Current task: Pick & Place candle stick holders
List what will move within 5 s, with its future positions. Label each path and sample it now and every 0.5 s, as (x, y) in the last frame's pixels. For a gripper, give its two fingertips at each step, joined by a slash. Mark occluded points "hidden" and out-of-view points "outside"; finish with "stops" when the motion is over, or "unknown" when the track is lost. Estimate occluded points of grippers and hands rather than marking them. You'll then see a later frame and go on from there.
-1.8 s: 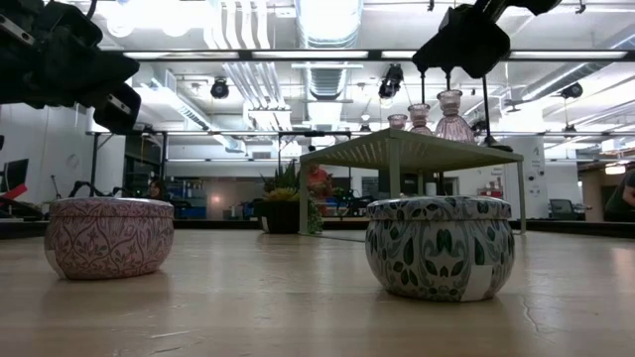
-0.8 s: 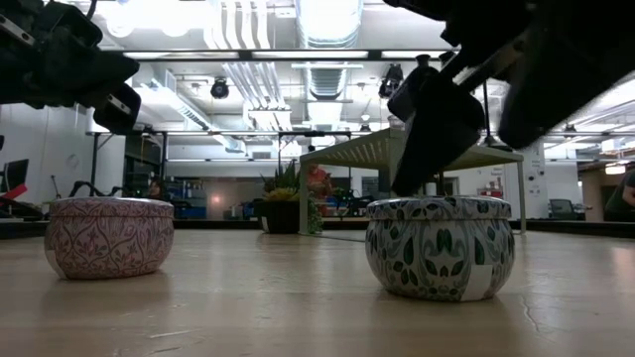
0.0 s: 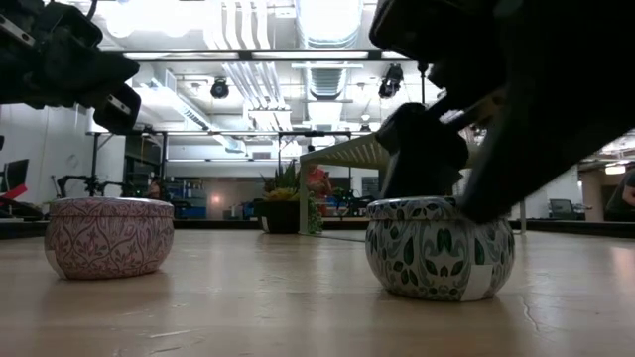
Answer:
green leaf-patterned candle tin: (440, 248) (439, 248) (436, 239) (436, 233) (400, 152) (361, 89) (343, 74) (344, 99) (344, 107) (344, 119) (346, 128)
robot's right gripper: (472, 204)/(388, 223) (464, 221)/(396, 233) (455, 223)/(395, 233) (454, 211)/(398, 222) (419, 133)/(379, 159) (365, 59)/(341, 89) (338, 54)/(336, 72) (333, 87)/(348, 101) (332, 96)/(352, 107) (332, 111)/(352, 121) (330, 131)/(350, 138)

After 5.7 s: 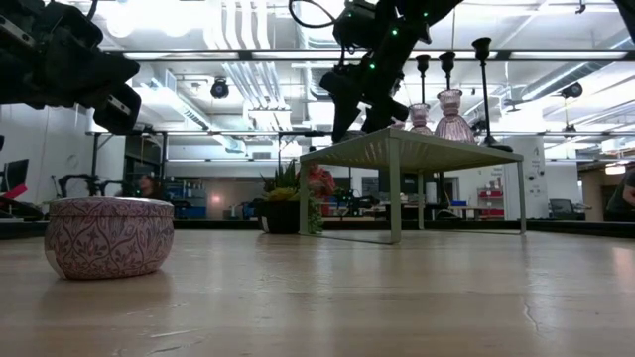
robot's right gripper: (337, 138)/(358, 143) (336, 136)/(360, 141) (338, 93)/(361, 105) (337, 53)/(344, 63) (342, 24)/(342, 25) (396, 4)/(396, 4) (455, 23)/(455, 23) (484, 41)/(484, 41) (496, 73)/(496, 73) (502, 104)/(502, 104) (502, 108)/(502, 108)

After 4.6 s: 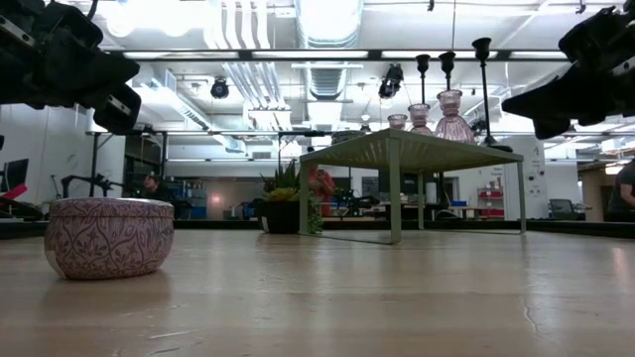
robot's left gripper: (136, 83)/(134, 81) (136, 83)/(134, 81) (136, 83)/(134, 81) (144, 29)/(142, 27) (162, 39)/(161, 37) (176, 14)/outside (215, 39)/outside (159, 121)/(119, 67) (135, 188)/(82, 163) (137, 217)/(84, 206) (138, 218)/(86, 205)

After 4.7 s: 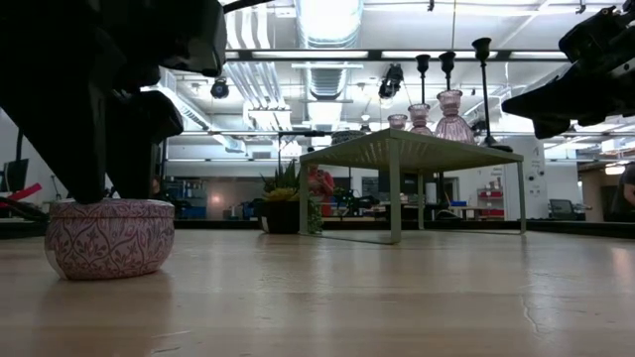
pink patterned candle tin: (110, 238) (113, 238) (115, 237) (124, 236) (153, 225) (238, 165) (348, 80) (376, 104) (378, 127) (376, 130) (376, 133)
robot's left gripper: (137, 217)/(84, 207) (138, 221)/(82, 209) (131, 238)/(74, 236) (147, 242)/(98, 241) (165, 237)/(128, 239) (250, 183)/(234, 175) (352, 83)/(362, 62) (375, 106)/(395, 93) (369, 128)/(388, 120) (366, 133)/(384, 126) (372, 127)/(392, 120)

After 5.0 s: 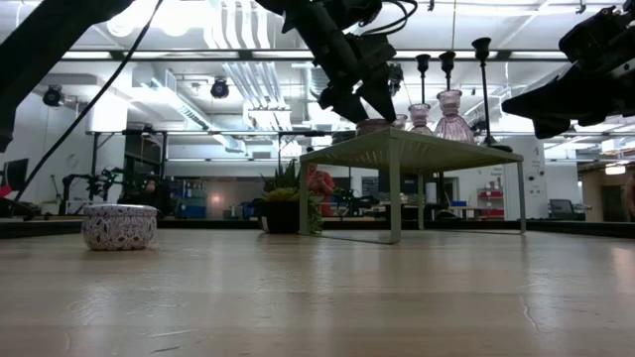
white and purple patterned candle tin: (119, 227) (119, 227) (119, 227) (119, 227) (119, 227) (120, 228) (126, 224) (173, 185) (301, 88) (389, 84) (394, 108)
robot's left gripper: (372, 127)/(392, 120) (338, 103)/(351, 92) (249, 106)/(239, 99) (166, 154)/(154, 146) (125, 201)/(105, 195) (138, 218)/(118, 214) (133, 232)/(114, 234) (171, 206)/(158, 197) (303, 100)/(316, 68) (384, 101)/(407, 82) (381, 129)/(404, 117)

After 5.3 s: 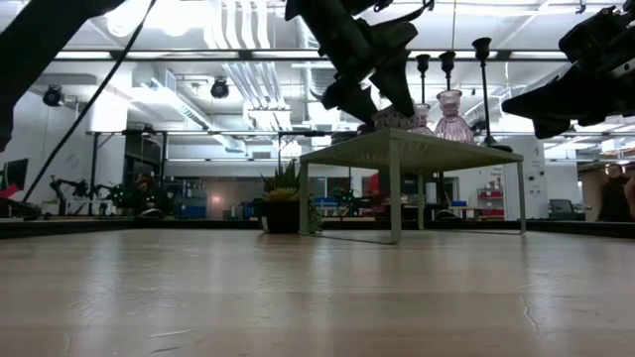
robot's left gripper: (385, 128)/(409, 115) (388, 133)/(415, 121) (388, 109)/(414, 94) (370, 105)/(386, 95) (378, 124)/(389, 120) (381, 119)/(392, 116) (384, 103)/(388, 102) (334, 47)/(334, 46) (231, 85)/(230, 84) (191, 80)/(191, 79) (169, 85)/(168, 84)
robot's right gripper: (502, 108)/(502, 108) (502, 108)/(502, 108) (502, 108)/(502, 108) (502, 108)/(502, 108) (502, 108)/(502, 108) (502, 108)/(502, 108) (502, 108)/(502, 108) (502, 108)/(502, 108) (502, 109)/(502, 109) (500, 97)/(500, 97) (510, 88)/(510, 88)

